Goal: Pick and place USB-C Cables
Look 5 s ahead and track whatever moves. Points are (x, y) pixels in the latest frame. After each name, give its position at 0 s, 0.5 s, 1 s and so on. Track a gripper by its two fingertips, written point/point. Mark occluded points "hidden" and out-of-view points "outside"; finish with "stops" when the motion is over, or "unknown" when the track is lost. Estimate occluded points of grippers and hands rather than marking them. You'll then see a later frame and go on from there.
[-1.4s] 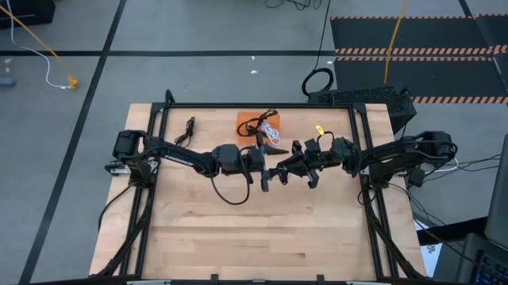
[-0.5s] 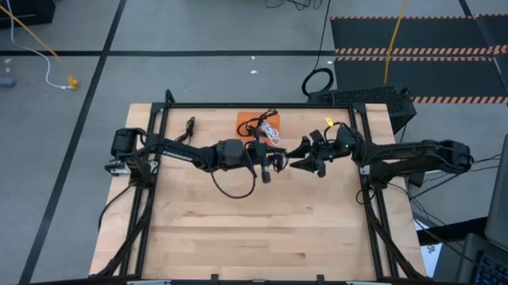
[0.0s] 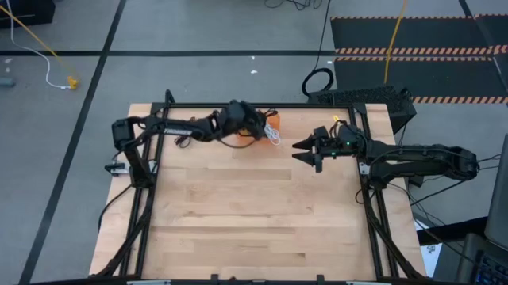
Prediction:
bundled black cable: (186, 133) (186, 133) (186, 133) (186, 133) (186, 133) (186, 133) (186, 133) (186, 133) (194, 133) (230, 132) (260, 146)
robot's left gripper: (261, 114)/(262, 114) (253, 109)/(255, 110) (245, 115)/(250, 121) (241, 122)/(245, 126) (199, 117)/(205, 119) (178, 133)/(183, 136) (177, 140)/(183, 143) (182, 145)/(183, 145) (190, 139)/(190, 139) (237, 135)/(238, 136) (260, 154)/(260, 155)
robot's right gripper: (292, 155)/(293, 147) (292, 155)/(293, 146) (292, 155)/(293, 147) (293, 157)/(293, 148) (293, 157)/(293, 148) (293, 158)/(294, 149) (293, 158)/(294, 149) (293, 158)/(294, 149) (293, 158)/(294, 149) (290, 154)/(290, 145) (287, 163)/(283, 153)

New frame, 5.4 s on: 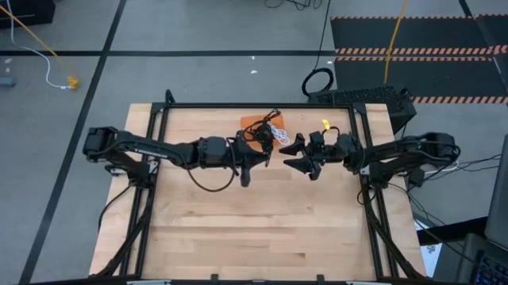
bundled black cable: (267, 146) (267, 146) (268, 145) (266, 142) (263, 141) (265, 133) (263, 127) (259, 128) (259, 132) (259, 135) (259, 139)
robot's left gripper: (268, 156)/(268, 157) (269, 155)/(269, 156) (270, 154)/(270, 155) (270, 158)/(270, 159) (269, 159)/(270, 162) (253, 141)/(257, 150) (248, 133)/(253, 142) (248, 135)/(252, 143) (245, 137)/(250, 145) (229, 133)/(234, 141) (212, 134)/(218, 142)
robot's right gripper: (284, 160)/(279, 151) (284, 160)/(279, 151) (276, 160)/(272, 150) (265, 157)/(262, 149) (262, 154)/(262, 153) (268, 137)/(268, 137) (269, 133)/(269, 133) (267, 129)/(269, 126) (270, 123)/(274, 117) (280, 126)/(284, 120) (295, 135)/(298, 128)

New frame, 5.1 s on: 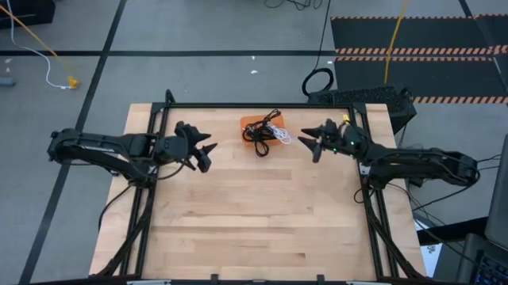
robot's left gripper: (211, 135)/(217, 143) (202, 146)/(208, 152) (201, 155)/(207, 160) (204, 162)/(208, 167) (204, 163)/(208, 168) (204, 162)/(208, 169) (203, 158)/(206, 163) (200, 152)/(202, 157) (195, 145)/(197, 149) (189, 137)/(190, 140) (188, 136)/(189, 139)
robot's right gripper: (298, 136)/(301, 130) (305, 143)/(308, 137) (305, 145)/(308, 140) (306, 144)/(309, 139) (306, 144)/(309, 139) (306, 144)/(309, 139) (306, 144)/(309, 139) (313, 137)/(315, 131) (326, 131)/(328, 125) (337, 128)/(339, 121) (348, 122)/(350, 115)

